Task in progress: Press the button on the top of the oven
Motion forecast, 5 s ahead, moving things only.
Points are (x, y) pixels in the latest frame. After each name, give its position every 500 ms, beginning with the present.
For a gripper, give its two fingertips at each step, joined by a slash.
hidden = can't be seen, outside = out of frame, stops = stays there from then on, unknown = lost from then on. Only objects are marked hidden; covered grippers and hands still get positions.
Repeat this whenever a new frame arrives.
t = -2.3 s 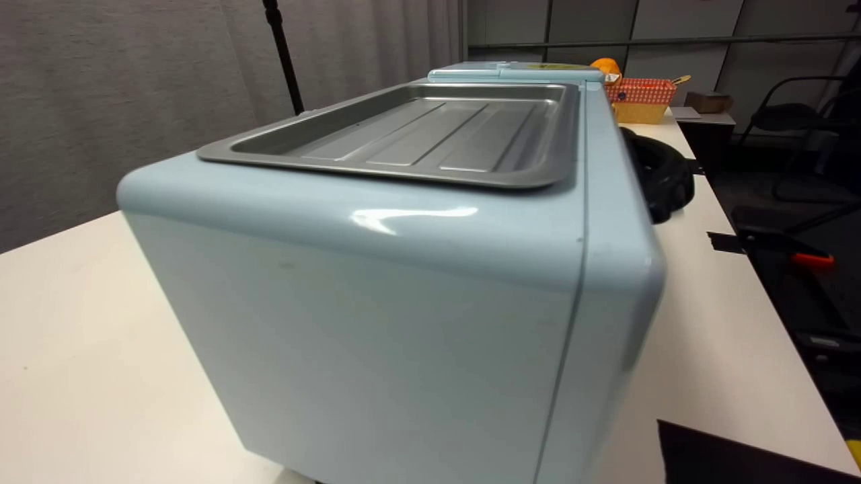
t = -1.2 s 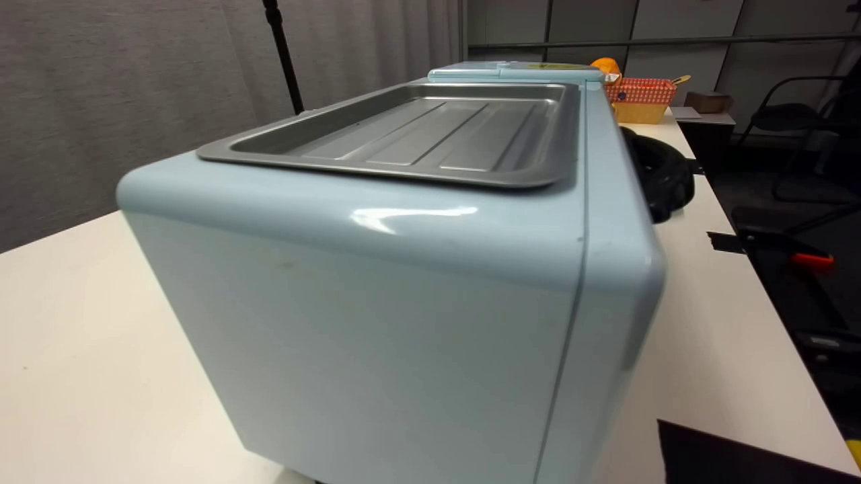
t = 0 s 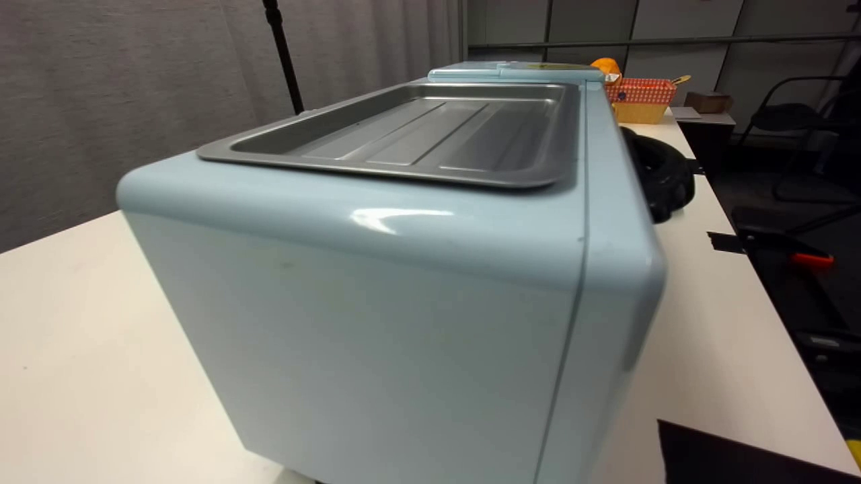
black robot gripper: outside outside outside (510, 11)/(513, 9) (513, 31)/(515, 30) (515, 50)/(516, 49) (513, 53)/(514, 52) (511, 56)/(512, 54) (509, 60)/(510, 58) (507, 64)/(509, 63) (507, 67)/(509, 66)

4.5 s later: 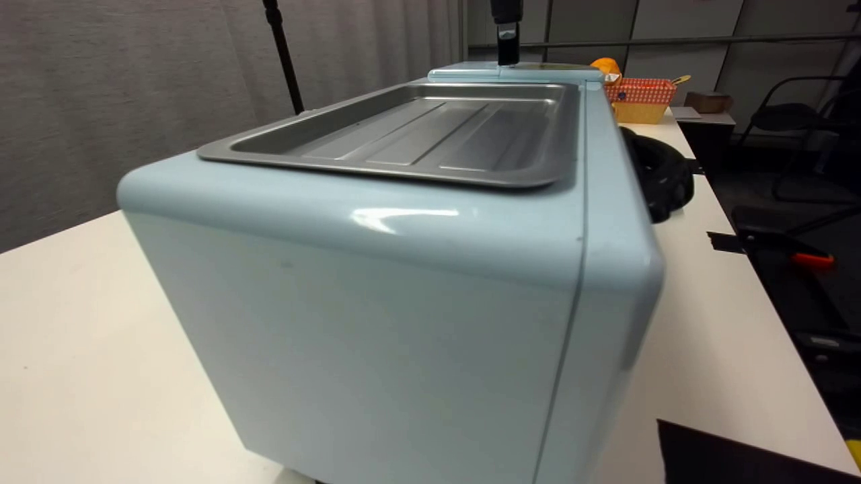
black robot gripper: (507, 65)/(509, 63) (507, 67)/(509, 66) (532, 57)/(533, 55) (558, 45)/(559, 44) outside outside outside outside outside outside outside

